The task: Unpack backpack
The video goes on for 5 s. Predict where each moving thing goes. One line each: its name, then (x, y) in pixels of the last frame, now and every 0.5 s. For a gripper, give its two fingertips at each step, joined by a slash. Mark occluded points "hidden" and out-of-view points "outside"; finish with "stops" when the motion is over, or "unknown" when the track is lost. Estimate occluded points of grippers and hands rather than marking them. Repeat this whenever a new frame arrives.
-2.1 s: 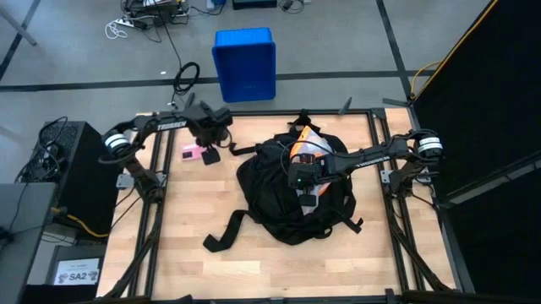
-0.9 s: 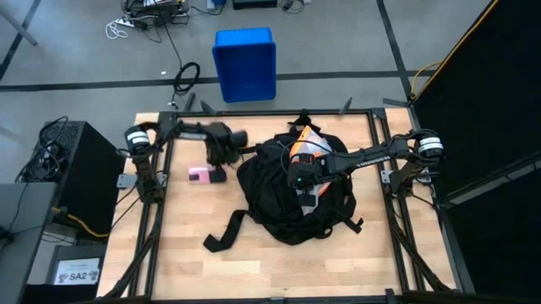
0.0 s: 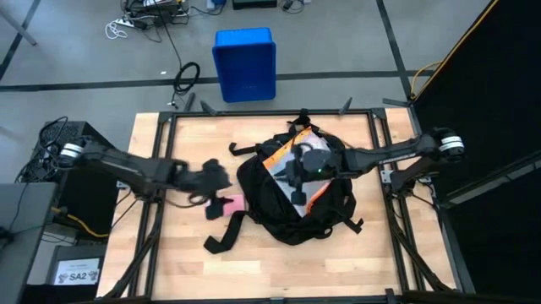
black backpack: (296, 186) (296, 186) (309, 181) (313, 179) stops
translucent pouch with orange trim: (300, 171) (296, 171) (307, 165) (312, 165) stops
robot's left gripper: (233, 185)/(235, 199) (210, 187)/(216, 195) (211, 194)/(216, 201) (212, 197)/(216, 205) (205, 206)/(208, 214) (197, 207)/(201, 215) (213, 206)/(216, 214) (219, 202)/(221, 211) (219, 200)/(221, 210) (215, 202)/(218, 211) (216, 193)/(218, 204)
robot's right gripper: (275, 177)/(275, 176) (252, 194)/(252, 191) (273, 199)/(272, 196) (256, 199)/(256, 194) (242, 207)/(241, 196) (246, 212)/(244, 192) (246, 213)/(244, 196) (247, 211)/(246, 195) (247, 211)/(246, 195) (244, 209)/(243, 193) (245, 206)/(244, 192)

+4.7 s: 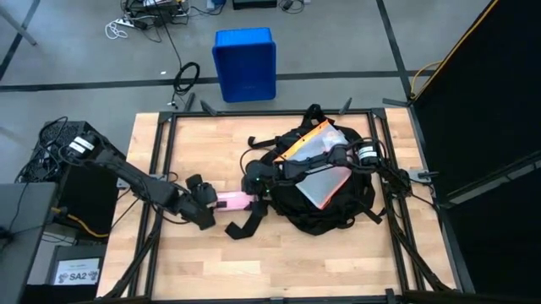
black backpack: (316, 178) (316, 178) (316, 178) (316, 178) (316, 178) (316, 178) (316, 178) (316, 179) (316, 192) stops
translucent pouch with orange trim: (315, 164) (315, 164) (315, 164) (315, 164) (315, 164) (315, 164) (315, 164) (315, 165) (318, 177) stops
pink smartphone: (233, 201) (234, 200) (235, 199) (239, 195) (263, 194) (292, 189) (309, 177) (317, 182) (321, 196) (326, 194) (330, 183)
robot's left gripper: (214, 196)/(218, 206) (222, 198)/(222, 209) (227, 196)/(227, 205) (234, 197)/(234, 197) (251, 189)/(251, 189) (283, 177)/(283, 177) (304, 164)/(304, 164) (315, 167)/(315, 167) (320, 186)/(320, 186) (322, 174)/(322, 174) (314, 166)/(314, 166)
robot's right gripper: (245, 208)/(244, 192) (246, 205)/(245, 192) (246, 205)/(246, 192) (245, 204)/(243, 192) (272, 194)/(270, 182) (320, 187)/(325, 176) (333, 196)/(338, 186) (337, 213)/(341, 202) (332, 231)/(335, 221) (332, 210)/(336, 200) (331, 185)/(337, 176)

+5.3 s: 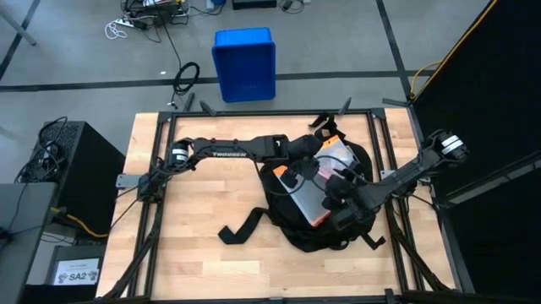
black backpack: (317, 193) (317, 193) (317, 193) (317, 193) (319, 191) (317, 185) (308, 179) (301, 179) (301, 179) (301, 179) (287, 191)
translucent pouch with orange trim: (318, 179) (318, 179) (318, 179) (318, 179) (320, 177) (320, 171) (313, 167) (308, 168) (308, 168) (308, 168) (293, 177)
pink smartphone: (330, 178) (332, 169) (334, 164) (336, 165) (334, 168) (333, 176) (320, 184) (299, 182) (301, 171) (302, 172) (292, 191)
robot's left gripper: (315, 167)/(315, 167) (298, 152)/(296, 157) (274, 166)/(273, 172) (283, 207)/(280, 213) (297, 203)/(292, 216) (291, 193)/(291, 194) (260, 180)/(260, 180) (238, 183)/(238, 183) (284, 201)/(283, 206) (299, 204)/(294, 217) (266, 222)/(266, 222)
robot's right gripper: (329, 175)/(334, 169) (332, 169)/(333, 169) (346, 169)/(346, 169) (346, 170)/(346, 170) (344, 172)/(344, 172) (340, 178)/(340, 177) (323, 194)/(324, 194) (314, 185)/(314, 185) (311, 174)/(311, 174) (312, 174)/(313, 174) (305, 190)/(305, 190)

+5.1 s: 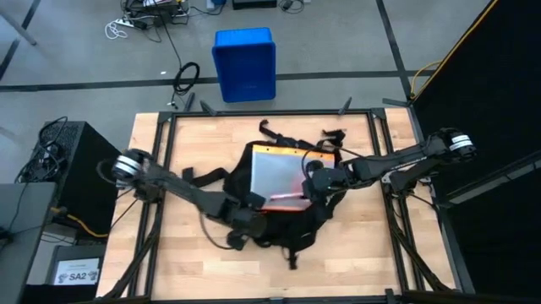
black backpack: (283, 193) (270, 197) (266, 195) stops
translucent pouch with orange trim: (290, 179) (270, 185) stops
pink smartphone: (290, 195) (279, 218) (278, 214) stops
robot's left gripper: (260, 224)/(260, 224) (230, 217)/(230, 217) (222, 199)/(222, 199) (222, 193)/(223, 198) (227, 187)/(229, 193) (239, 194)/(241, 200) (239, 186)/(241, 191) (240, 187)/(242, 192) (235, 195)/(235, 200) (241, 209)/(241, 215) (244, 213)/(247, 223)
robot's right gripper: (301, 196)/(301, 196) (290, 220)/(290, 219) (290, 221)/(288, 218) (286, 184)/(284, 169) (281, 163)/(281, 154) (270, 174)/(266, 165) (280, 194)/(279, 193) (268, 161)/(267, 157) (268, 161)/(265, 149) stops

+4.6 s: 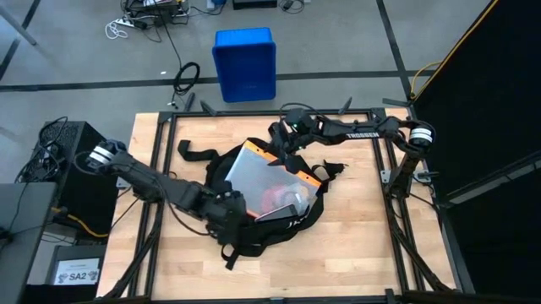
black backpack: (263, 195) (262, 194) (249, 191) (236, 187) (231, 184) (231, 182) (232, 181) (232, 181) (236, 183) stops
translucent pouch with orange trim: (269, 183) (268, 182) (256, 181) (243, 179) (240, 177) (243, 175) (247, 173) (248, 174) (251, 182) (246, 188) (241, 194)
pink smartphone: (276, 214) (275, 214) (256, 215) (233, 214) (228, 210) (230, 206) (236, 203) (236, 203) (238, 205) (229, 203) (221, 201)
robot's left gripper: (240, 210)/(241, 218) (235, 209)/(239, 219) (207, 196)/(211, 206) (191, 193)/(197, 201) (193, 186)/(195, 189) (201, 175)/(201, 175) (209, 172)/(209, 172) (209, 174)/(209, 174) (210, 170)/(210, 170) (209, 163)/(209, 163) (211, 142)/(211, 142)
robot's right gripper: (267, 164)/(264, 153) (271, 164)/(268, 152) (270, 171)/(266, 158) (269, 170)/(266, 158) (265, 166)/(262, 153) (264, 139)/(263, 128) (264, 135)/(263, 125) (258, 140)/(254, 132) (247, 171)/(247, 170) (248, 186)/(248, 186) (244, 190)/(244, 190)

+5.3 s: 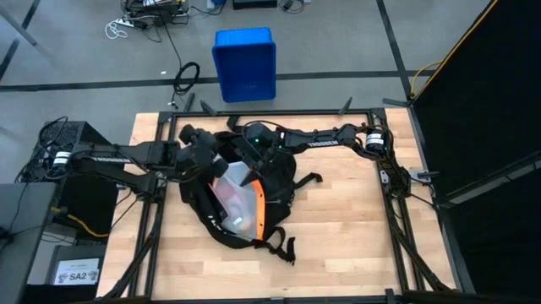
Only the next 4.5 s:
black backpack: (238, 186) (238, 186) (238, 186) (238, 186) (238, 186) (241, 184) (246, 180) (251, 168) (251, 154) (249, 155)
translucent pouch with orange trim: (238, 195) (239, 191) (239, 190) (238, 190) (238, 190) (238, 189) (236, 186) (239, 175) (250, 161) (257, 162)
pink smartphone: (216, 202) (216, 202) (215, 201) (215, 201) (214, 200) (215, 197) (213, 192) (216, 183) (233, 181) (249, 189)
robot's left gripper: (221, 142)/(221, 142) (216, 164)/(217, 165) (209, 150)/(214, 162) (210, 154)/(215, 167) (206, 152)/(210, 159) (218, 138)/(218, 138) (239, 133)/(239, 133) (240, 137)/(240, 137) (239, 146)/(239, 146) (233, 149)/(233, 149)
robot's right gripper: (239, 187)/(239, 187) (247, 176)/(247, 176) (247, 174)/(247, 174) (248, 174)/(248, 174) (248, 174)/(248, 174) (246, 179)/(246, 179) (231, 180)/(231, 180) (240, 152)/(240, 152) (251, 131)/(251, 131) (246, 145)/(245, 141)

